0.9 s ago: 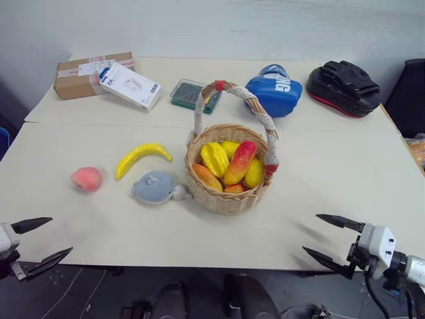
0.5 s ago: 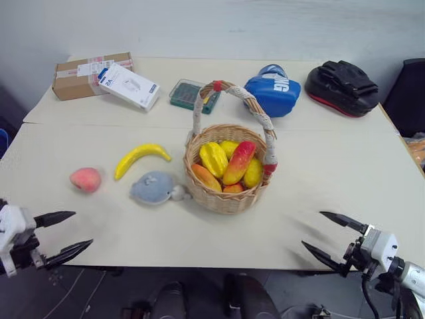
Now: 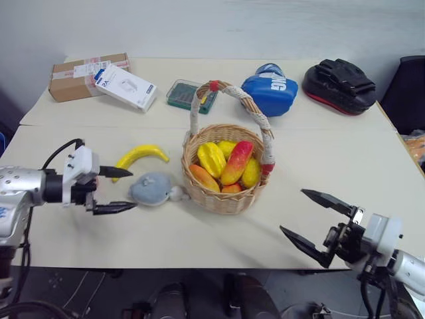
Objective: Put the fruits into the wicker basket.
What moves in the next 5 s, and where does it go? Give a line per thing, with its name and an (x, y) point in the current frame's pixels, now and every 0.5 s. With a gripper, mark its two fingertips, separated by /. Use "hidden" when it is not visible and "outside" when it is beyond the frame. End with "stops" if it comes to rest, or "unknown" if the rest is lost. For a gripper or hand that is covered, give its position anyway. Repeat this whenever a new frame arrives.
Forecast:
blue-grey plush toy: (155, 189) (155, 189) (101, 164) (5, 193) (9, 195) hidden hidden (10, 195) (7, 203) (2, 207) (2, 206)
pink peach: (83, 181) hidden (80, 183) (91, 175) (84, 179) (78, 182) (77, 183) (88, 174) (196, 150) (211, 173) (211, 174)
wicker basket: (226, 165) (224, 165) (220, 165) (233, 165) (227, 165) (220, 165) (219, 165) (225, 164) (217, 164) (211, 164) (212, 164)
left gripper: (133, 174)/(138, 205) (163, 173)/(167, 198) (99, 154)/(107, 161) outside outside (72, 172)/(84, 194) (81, 169)/(97, 188) (103, 162)/(109, 179) (212, 138)/(216, 162) (197, 138)/(205, 167) (170, 145)/(180, 168)
right gripper: (300, 190)/(279, 226) (292, 184)/(270, 218) (281, 176)/(261, 213) (258, 171)/(239, 215) (267, 166)/(247, 207) (257, 162)/(241, 206) (255, 162)/(239, 205) (278, 154)/(258, 192) (312, 159)/(286, 192) (303, 159)/(276, 192) (291, 159)/(266, 194)

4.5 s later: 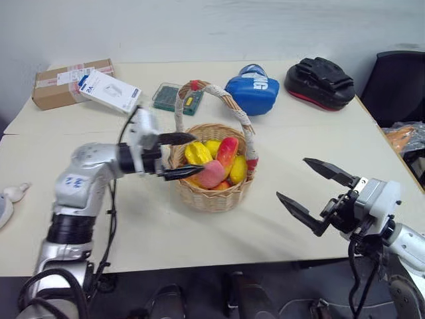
pink peach: (211, 173) (211, 174) (212, 174) (212, 174) (215, 174) (215, 171) (216, 171) (216, 170) (246, 167) (325, 154) (346, 149)
yellow banana: hidden hidden hidden (127, 158) (123, 156) (211, 145) (223, 152) (227, 155) (260, 152) (345, 143) (366, 142)
wicker basket: (211, 164) (212, 164) (214, 164) (214, 164) (217, 164) (217, 161) (218, 161) (217, 160) (248, 157) (334, 145) (354, 143)
left gripper: (197, 138)/(205, 167) (170, 145)/(180, 168) (143, 152)/(154, 168) (122, 158)/(131, 167) (116, 151)/(124, 160) (201, 141)/(207, 152) (144, 160)/(150, 185) (134, 175)/(141, 207) (153, 174)/(158, 207) (176, 164)/(178, 195) (169, 171)/(174, 202)
right gripper: (303, 159)/(276, 192) (291, 159)/(266, 194) (280, 159)/(256, 196) (272, 163)/(249, 200) (282, 157)/(258, 193) (286, 148)/(259, 180) (276, 146)/(255, 178) (260, 151)/(247, 167) (287, 154)/(278, 159) (372, 149)/(362, 152) (413, 154)/(380, 166)

